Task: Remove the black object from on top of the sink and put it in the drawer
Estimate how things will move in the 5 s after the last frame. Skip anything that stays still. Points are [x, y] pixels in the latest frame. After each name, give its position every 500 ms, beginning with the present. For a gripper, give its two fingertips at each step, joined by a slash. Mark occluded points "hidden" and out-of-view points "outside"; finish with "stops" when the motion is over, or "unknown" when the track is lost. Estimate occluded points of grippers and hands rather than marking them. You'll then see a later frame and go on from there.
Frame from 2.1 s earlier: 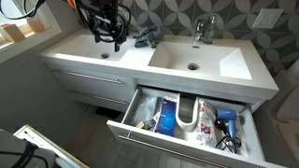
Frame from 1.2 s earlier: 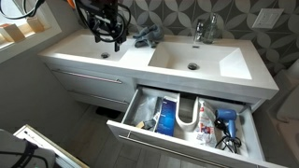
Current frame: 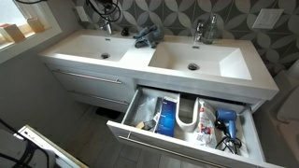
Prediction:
gripper: [106, 13]/[89, 5] [114, 15]/[101, 6] [116, 15]/[105, 6] [117, 14]/[105, 5] [116, 14]/[104, 6] [121, 20]/[111, 13] [125, 27]/[116, 21] [126, 29]/[118, 22] [127, 29]/[119, 22] [126, 27]/[122, 24] [124, 26]/[123, 26]

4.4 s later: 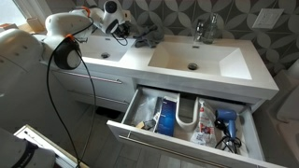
black hair claw clip: [125, 32] [125, 30] [126, 28] [131, 27] [139, 25] [146, 24] [150, 28] [149, 32] [150, 38] [153, 54] [149, 72]
gripper: [126, 28]/[121, 24] [124, 26]/[123, 26] [123, 23]/[122, 22] [132, 21]/[131, 20] [142, 19]/[141, 19] [149, 16]/[149, 16] [152, 21]/[152, 21] [151, 24]/[151, 23] [151, 25]/[152, 25] [161, 41]/[161, 41] [149, 69]/[149, 69]

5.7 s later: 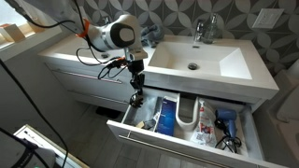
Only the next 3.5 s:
black hair claw clip: [136, 100] [140, 104] [143, 108] [145, 113] [146, 117] stops
gripper: [141, 95]/[141, 94] [144, 98]/[145, 98] [146, 103]/[147, 102] [150, 107]/[150, 107] [152, 108]/[155, 105] [153, 99]/[158, 92] [152, 86]/[155, 79] [152, 69]/[148, 62]

